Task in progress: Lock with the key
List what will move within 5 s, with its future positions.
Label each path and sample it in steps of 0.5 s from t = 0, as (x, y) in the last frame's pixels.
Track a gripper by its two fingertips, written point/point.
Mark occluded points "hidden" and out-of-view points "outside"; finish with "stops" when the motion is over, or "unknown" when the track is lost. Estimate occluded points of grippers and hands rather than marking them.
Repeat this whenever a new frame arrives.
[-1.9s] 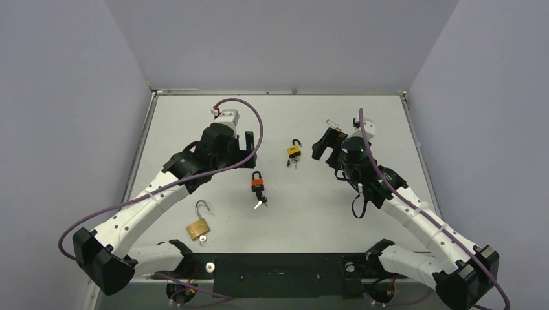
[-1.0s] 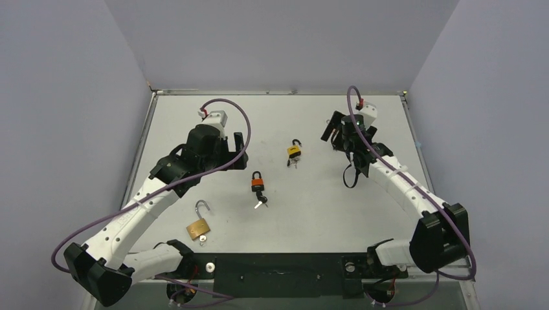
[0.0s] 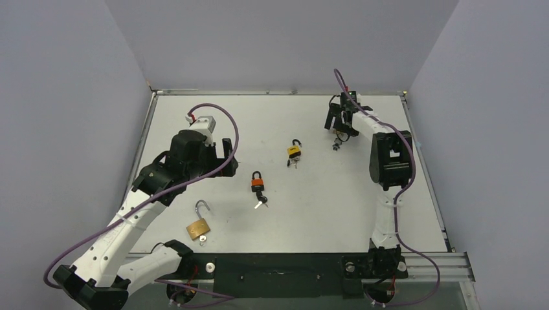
small brass long-shackle padlock: (335, 128) (335, 128) (328, 130) (321, 133) (314, 135) (296, 161) (285, 173) (283, 179) (283, 181) (284, 179) (283, 167)
key with grey figurine keychain: (337, 143) (337, 143) (332, 146) (326, 149) (320, 152) (300, 179) (290, 193) (288, 195) (290, 193) (288, 195) (287, 180)
robot's left gripper: (211, 163)/(237, 164) (212, 164)/(238, 165) (213, 164)/(239, 164) (221, 164)/(246, 163) (244, 149)/(265, 151) (264, 144)/(275, 158) (273, 155)/(274, 172) (276, 166)/(275, 178) (277, 170)/(277, 178) (277, 174)/(277, 174) (280, 163)/(280, 163)
robot's right gripper: (328, 127)/(345, 132) (329, 126)/(341, 130) (332, 128)/(337, 129) (333, 138)/(338, 139) (317, 135)/(322, 136) (294, 162)/(298, 163) (286, 178)/(288, 179) (283, 178)/(285, 179) (283, 178)/(285, 179) (283, 176)/(285, 178) (287, 165)/(296, 166)

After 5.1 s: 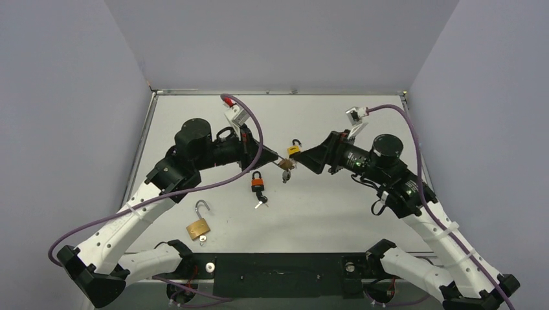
small brass long-shackle padlock: (283, 163) (281, 130) (286, 128) (287, 127) (283, 128) (280, 130) (277, 131) (276, 131) (276, 134) (275, 147) (275, 148)
key with grey figurine keychain: (287, 174) (289, 146) (298, 147) (298, 147) (296, 148) (294, 152) (293, 151) (294, 151) (294, 153) (284, 165) (289, 160)
robot's left gripper: (278, 156)/(278, 156) (272, 125)/(272, 125) (276, 120)/(276, 120) (275, 120)/(275, 120) (271, 121)/(271, 121) (269, 124)/(269, 124) (270, 125)/(270, 125) (274, 126)/(274, 126) (275, 130)/(275, 130) (271, 138)/(271, 138) (270, 140)/(270, 140)
robot's right gripper: (295, 155)/(306, 153) (306, 134)/(315, 120) (294, 135)/(297, 120) (287, 135)/(288, 124) (286, 131)/(286, 130) (283, 135)/(283, 134) (278, 135)/(278, 134) (276, 134)/(276, 133) (273, 135)/(273, 126) (293, 144)/(299, 132) (285, 160)/(289, 149)

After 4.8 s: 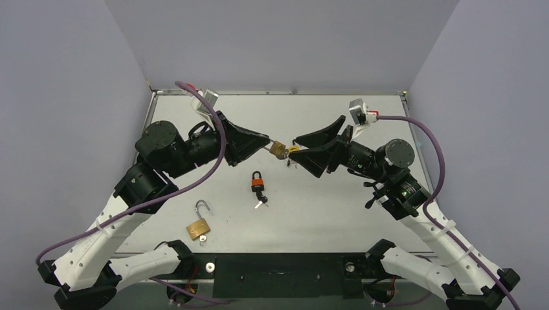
small brass long-shackle padlock: (274, 148) (275, 148) (272, 141) (288, 129) (313, 128) (335, 132) (335, 133) (335, 135) (336, 134) (336, 134) hidden
key with grey figurine keychain: (290, 158) (287, 166) (295, 165) (310, 156) (332, 147) (353, 141) (351, 137) (350, 133) stops
robot's left gripper: (269, 138)/(269, 138) (271, 140)/(271, 140) (271, 136)/(271, 136) (277, 121)/(277, 121) (316, 127)/(316, 127) (337, 125)/(337, 125) (338, 129)/(338, 129) (330, 127)/(338, 123) (320, 108)/(328, 105) (305, 114)/(314, 112) (280, 126)/(290, 124)
robot's right gripper: (290, 153)/(295, 141) (283, 160)/(285, 155) (288, 156)/(288, 156) (302, 155)/(302, 155) (347, 133)/(347, 133) (361, 133)/(361, 133) (356, 128)/(356, 128) (351, 125)/(351, 125) (342, 126)/(343, 127) (334, 122)/(345, 130) (322, 126)/(336, 132)

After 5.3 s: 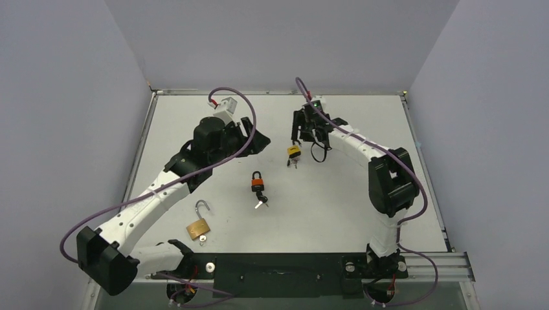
yellow padlock with keys: (294, 152) (294, 152) (294, 152) (294, 152) (293, 168) (293, 182) (293, 182) (293, 182) (293, 181) (291, 178) (286, 183)
robot's left gripper: (257, 141)/(269, 140) (230, 154)/(242, 153) (224, 158)/(237, 156) (224, 158)/(237, 156) (238, 150)/(250, 151) (245, 145)/(255, 147) (236, 153)/(247, 155) (235, 155)/(247, 157) (236, 156)/(248, 157) (246, 154)/(256, 157) (263, 153)/(266, 163)
robot's right gripper: (294, 135)/(309, 136) (287, 149)/(301, 145) (285, 151)/(296, 148) (287, 153)/(296, 150) (289, 140)/(289, 140) (284, 168)/(298, 165) (285, 185)/(299, 179) (284, 183)/(297, 178) (286, 183)/(295, 180) (283, 176)/(292, 172) (283, 191)/(288, 185)

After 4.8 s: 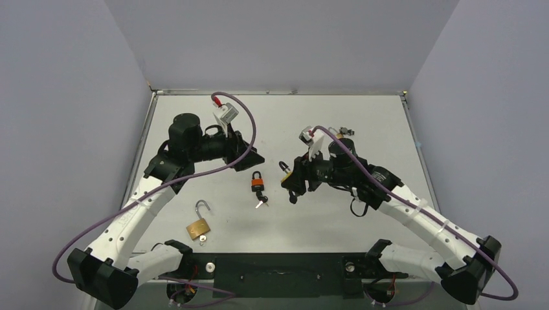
yellow padlock with keys: (288, 179) (283, 190) (281, 188) (280, 188) (285, 186) (283, 162) (282, 136) stops
robot's left gripper: (258, 151)/(264, 158) (268, 161)/(266, 174) (271, 171)/(268, 182) (272, 180)/(272, 183) (277, 180)/(277, 180) (274, 159)/(274, 160) (271, 133)/(271, 133) (272, 131)/(272, 131) (272, 130)/(272, 130) (271, 130)/(271, 130) (264, 132)/(266, 135)
robot's right gripper: (282, 183)/(289, 177) (280, 196)/(282, 189) (278, 193)/(279, 186) (279, 193)/(280, 186) (281, 191)/(284, 183) (290, 158)/(299, 145) (289, 136)/(293, 121) (284, 137)/(286, 125) (283, 138)/(285, 126) (281, 137)/(283, 132) (282, 141)/(283, 136)

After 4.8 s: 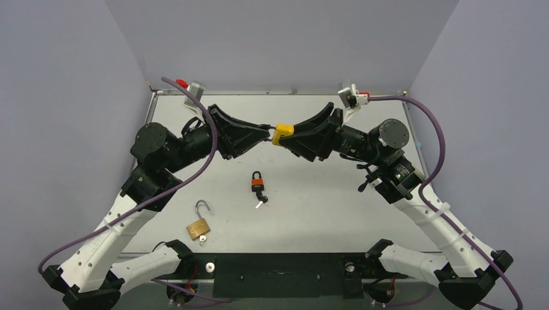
yellow padlock with keys: (281, 134) (281, 138) (281, 142) (280, 142) (277, 141) (272, 142) (270, 141) (271, 136) (273, 131) (271, 125) (270, 123)
robot's left gripper: (268, 130)/(269, 132) (263, 134)/(265, 137) (263, 135)/(265, 137) (265, 136)/(265, 136) (264, 134)/(265, 134) (262, 131)/(262, 131) (257, 131)/(257, 131) (260, 128)/(260, 129) (262, 123)/(263, 123) stops
robot's right gripper: (281, 138)/(282, 133) (282, 142)/(284, 137) (281, 146)/(282, 141) (281, 147)/(282, 142) (277, 146)/(277, 141) (271, 147)/(271, 143) (269, 145)/(268, 142) (270, 140)/(270, 136) (271, 134)/(272, 130) (270, 127)/(270, 125) (267, 122)/(268, 119)

